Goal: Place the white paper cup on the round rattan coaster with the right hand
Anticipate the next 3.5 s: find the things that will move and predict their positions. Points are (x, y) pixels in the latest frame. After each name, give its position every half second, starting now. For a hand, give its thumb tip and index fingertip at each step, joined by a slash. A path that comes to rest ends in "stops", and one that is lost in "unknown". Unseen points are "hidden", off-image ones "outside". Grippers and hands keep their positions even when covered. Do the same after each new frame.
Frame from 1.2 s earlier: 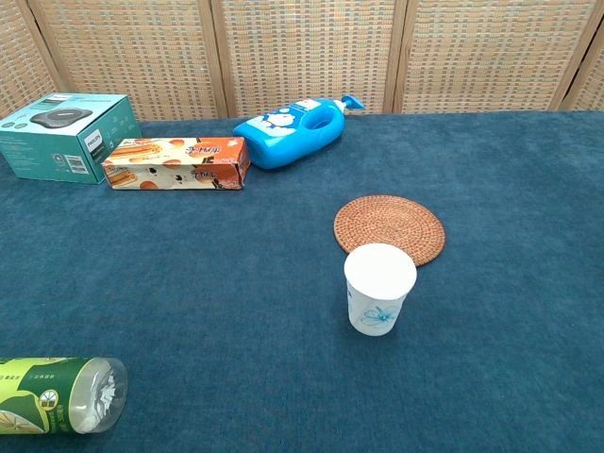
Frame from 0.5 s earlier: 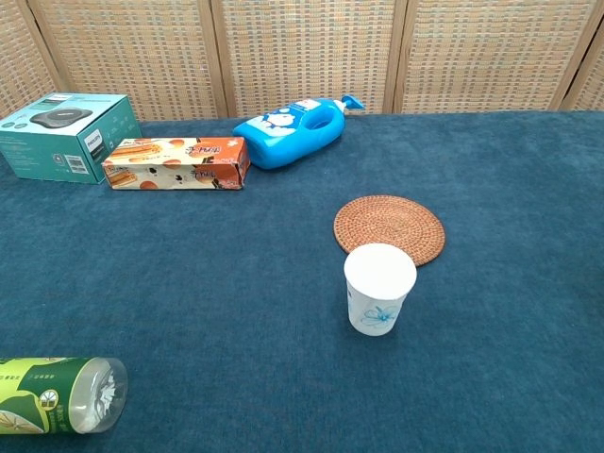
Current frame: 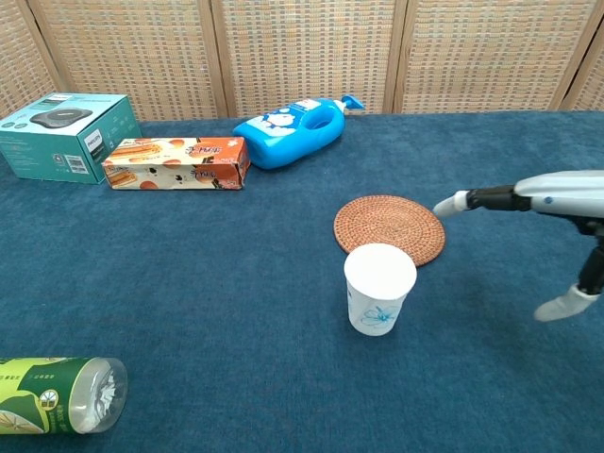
white paper cup with blue flowers: (379, 288) (379, 288) (386, 287) (408, 210) (410, 203) (398, 198) (392, 197) (392, 197)
right robot hand: (538, 315)/(436, 211) (435, 328)/(344, 241) (396, 315)/(361, 271) (409, 233)/(391, 191) (409, 223)/(398, 181) (402, 223)/(384, 163) (431, 207)/(401, 125) (485, 176)/(444, 76)

